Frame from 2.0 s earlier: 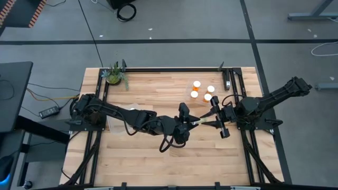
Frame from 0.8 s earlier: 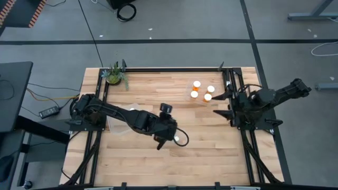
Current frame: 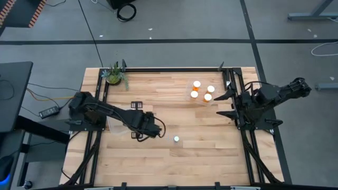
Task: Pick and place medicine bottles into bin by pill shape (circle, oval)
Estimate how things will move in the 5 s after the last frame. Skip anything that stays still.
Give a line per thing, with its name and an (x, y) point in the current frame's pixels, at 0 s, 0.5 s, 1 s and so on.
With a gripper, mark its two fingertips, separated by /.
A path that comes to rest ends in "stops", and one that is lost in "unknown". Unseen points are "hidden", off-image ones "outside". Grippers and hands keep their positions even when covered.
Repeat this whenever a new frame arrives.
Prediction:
robot's left gripper: (138, 115)/(138, 119) (125, 118)/(127, 122) (127, 117)/(129, 120) (127, 116)/(130, 119) (127, 113)/(131, 118) (142, 110)/(144, 116) (159, 123)/(161, 129) (166, 130)/(168, 138) (174, 133)/(175, 142) (179, 135)/(179, 144) (179, 136)/(178, 145)

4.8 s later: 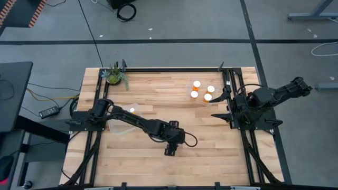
robot's left gripper: (179, 136)/(178, 145) (179, 137)/(178, 145) (179, 138)/(178, 143) (173, 138)/(172, 143) (154, 137)/(154, 142) (138, 133)/(138, 138) (127, 124)/(128, 128) (123, 121)/(126, 124) (122, 121)/(125, 124) (121, 121)/(126, 125) (120, 118)/(126, 124)

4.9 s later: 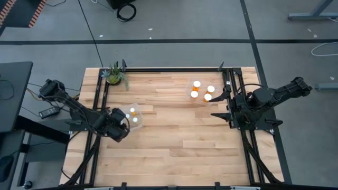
robot's left gripper: (120, 119)/(126, 124) (135, 119)/(139, 125) (156, 133)/(154, 138) (154, 119)/(153, 119) (148, 121)/(148, 121) (137, 116)/(137, 116) stops
robot's right gripper: (211, 114)/(209, 102) (211, 115)/(209, 103) (217, 117)/(214, 106) (217, 117)/(215, 108) (213, 121)/(211, 113) (212, 118)/(211, 111) (211, 119)/(210, 113) (210, 120)/(209, 115) stops

